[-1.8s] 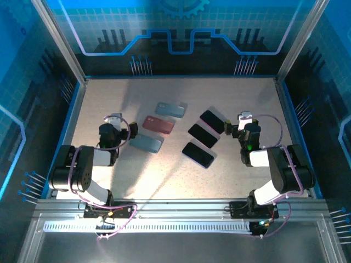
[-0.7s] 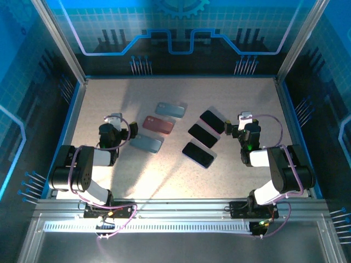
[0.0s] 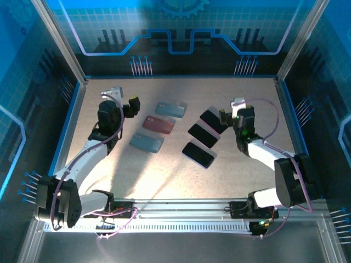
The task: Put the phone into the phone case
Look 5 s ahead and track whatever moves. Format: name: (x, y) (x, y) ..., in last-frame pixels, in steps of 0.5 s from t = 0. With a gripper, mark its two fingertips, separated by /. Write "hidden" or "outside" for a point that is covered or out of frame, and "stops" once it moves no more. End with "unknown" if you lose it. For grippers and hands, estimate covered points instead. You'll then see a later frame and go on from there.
black phone with white edge: (203, 136) (203, 136) (203, 136) (202, 136) (201, 137) (201, 137) (200, 137) (200, 138) (199, 136) (198, 135) (195, 136)
robot's left gripper: (118, 98)/(134, 97) (122, 117)/(137, 113) (125, 125)/(139, 121) (126, 126)/(140, 122) (126, 127)/(140, 122) (126, 127)/(140, 122) (127, 128)/(140, 123) (128, 128)/(141, 124) (129, 130)/(142, 126) (137, 134)/(148, 132) (153, 132)/(161, 130)
robot's right gripper: (225, 110)/(244, 108) (209, 118)/(228, 114) (203, 131)/(220, 131) (199, 134)/(216, 135) (196, 139)/(213, 140) (193, 135)/(210, 132) (192, 140)/(207, 134) (193, 141)/(206, 135) (194, 141)/(204, 135) (194, 140)/(204, 134) (191, 138)/(200, 133)

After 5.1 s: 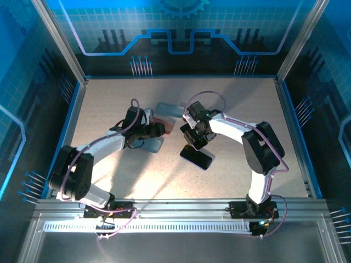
black phone with white edge: (194, 136) (189, 138) (188, 137) (188, 136) (188, 136) (187, 129) (187, 121) (187, 116) stops
robot's left gripper: (156, 131)/(165, 130) (169, 131)/(177, 128) (174, 130)/(180, 128) (176, 131)/(181, 129) (179, 131)/(181, 130) (181, 129)/(181, 129) (181, 115)/(182, 114) (175, 110)/(175, 110) (178, 110)/(179, 110) (179, 111)/(180, 110) (177, 114)/(179, 112)
robot's right gripper: (190, 139)/(199, 133) (185, 140)/(194, 134) (184, 140)/(193, 134) (182, 139)/(191, 133) (183, 139)/(192, 133) (180, 138)/(191, 131) (189, 130)/(202, 126) (193, 122)/(204, 123) (193, 115)/(199, 118) stops

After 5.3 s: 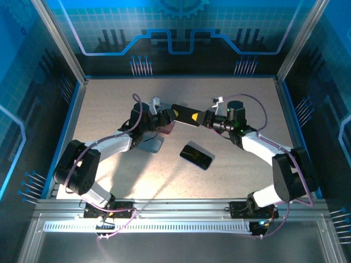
black phone with white edge: (186, 116) (190, 121) (195, 122) (198, 123) (200, 122) (200, 122) (184, 129) (177, 130) (176, 130) stops
pink phone case: (158, 125) (158, 125) (158, 125) (158, 125) (163, 128) (168, 133) (167, 133) (167, 133) (169, 132) stops
robot's left gripper: (173, 116)/(177, 114) (162, 117)/(166, 114) (163, 120)/(167, 118) (165, 124)/(169, 123) (172, 131)/(176, 130) (172, 129)/(176, 127) (153, 120)/(157, 117) (154, 127)/(158, 125) (155, 129)/(158, 127) (155, 131)/(158, 129) (155, 129)/(159, 126)
robot's right gripper: (194, 117)/(195, 117) (196, 120)/(197, 121) (199, 121)/(200, 122) (202, 123)/(203, 123) (204, 121)/(205, 122) (205, 122)/(206, 122) (188, 128)/(189, 128) (180, 129)/(181, 129) stops

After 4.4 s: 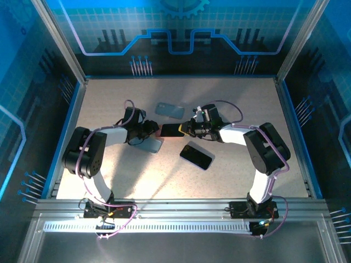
robot's right gripper: (180, 129)/(181, 130) (179, 129)/(180, 129) (178, 128)/(179, 129) (177, 128)/(177, 128) (176, 128)/(177, 128) (177, 128)/(179, 129) (176, 125)/(182, 129) (175, 123)/(184, 127) (175, 124)/(186, 127) stops

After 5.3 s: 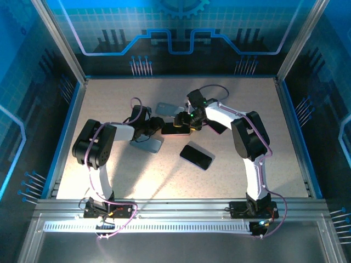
robot's right gripper: (177, 126)/(189, 129) (177, 126)/(190, 129) (178, 127)/(192, 130) (180, 127)/(194, 130) (183, 124)/(194, 126) (193, 134)/(193, 134) stops

